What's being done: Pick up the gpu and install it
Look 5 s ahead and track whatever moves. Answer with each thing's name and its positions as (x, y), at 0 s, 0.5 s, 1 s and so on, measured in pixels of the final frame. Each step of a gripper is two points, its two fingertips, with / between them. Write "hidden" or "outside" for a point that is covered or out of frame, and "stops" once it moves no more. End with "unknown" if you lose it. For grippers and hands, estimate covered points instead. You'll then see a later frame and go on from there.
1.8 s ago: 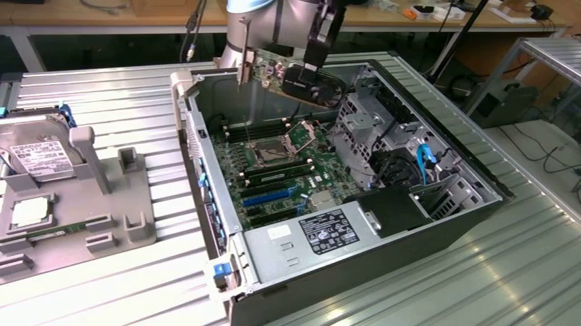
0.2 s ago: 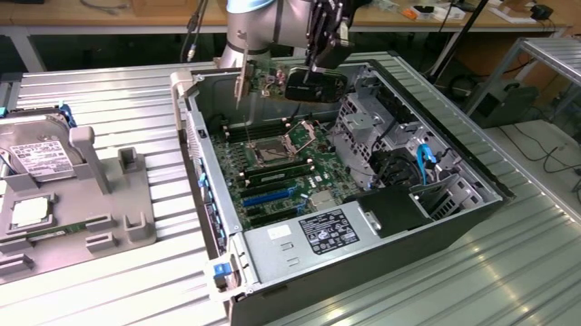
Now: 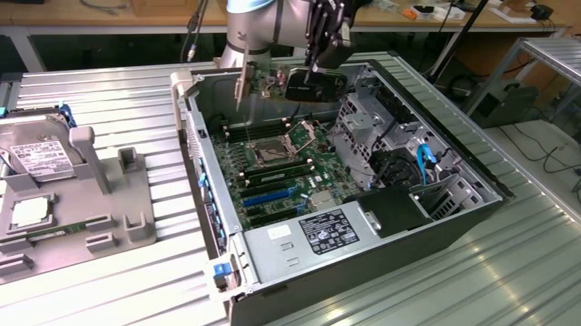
graphics card: (290, 83) (290, 86) (290, 87) (290, 88) (291, 90) (291, 93) (290, 99) (289, 106) (287, 112) (285, 119) (284, 127)
gripper: (308, 72)/(311, 80) (308, 73)/(312, 80) (307, 74)/(312, 81) (307, 74)/(312, 81) (308, 74)/(313, 82) (308, 79)/(313, 86) (308, 85)/(312, 92) (306, 93)/(311, 100) (305, 98)/(310, 106) (302, 107)/(306, 114) (299, 113)/(303, 121)

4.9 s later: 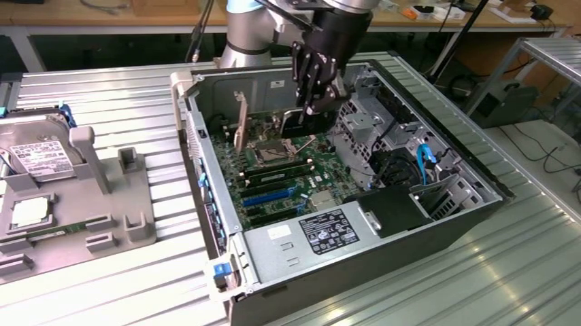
graphics card: (284, 125) (282, 135) (280, 144) (278, 154) (276, 164) (274, 171) (271, 177) (270, 181) stops
gripper: (299, 112)/(304, 119) (296, 121)/(300, 129) (292, 128)/(297, 136) (290, 137)/(294, 144) (290, 155)/(294, 163) (287, 160)/(291, 168) (283, 167)/(287, 175) (280, 171)/(284, 178) (279, 172)/(283, 180) stops

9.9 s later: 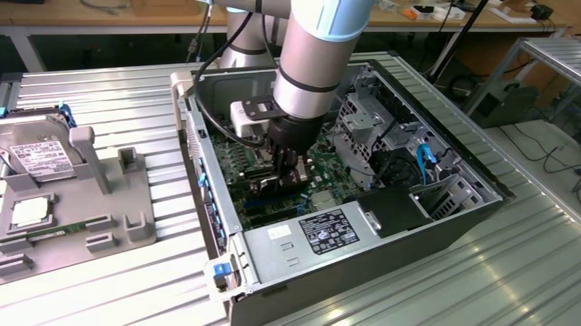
gripper: (274, 179)/(278, 187) (273, 181)/(276, 189) (272, 181)/(276, 189) (272, 181)/(276, 189) (272, 181)/(276, 190) (271, 174)/(278, 191) (276, 168)/(278, 173) stops

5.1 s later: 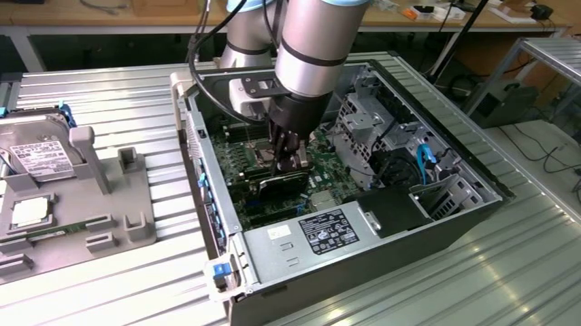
gripper: (277, 171)/(277, 171) (276, 174)/(277, 175) (275, 175)/(275, 175) (275, 177)/(275, 178) (274, 173)/(274, 173) (268, 173)/(268, 173) (262, 171)/(262, 171) (258, 168)/(258, 169) (253, 169)/(253, 169) (247, 170)/(247, 170) (237, 171)/(237, 172)

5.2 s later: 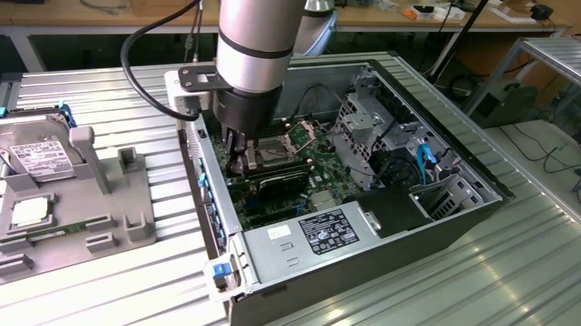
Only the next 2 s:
gripper: (233, 172)/(233, 173) (225, 172)/(226, 172) (223, 176)/(223, 176) (222, 179)/(222, 179) (229, 175)/(229, 175)

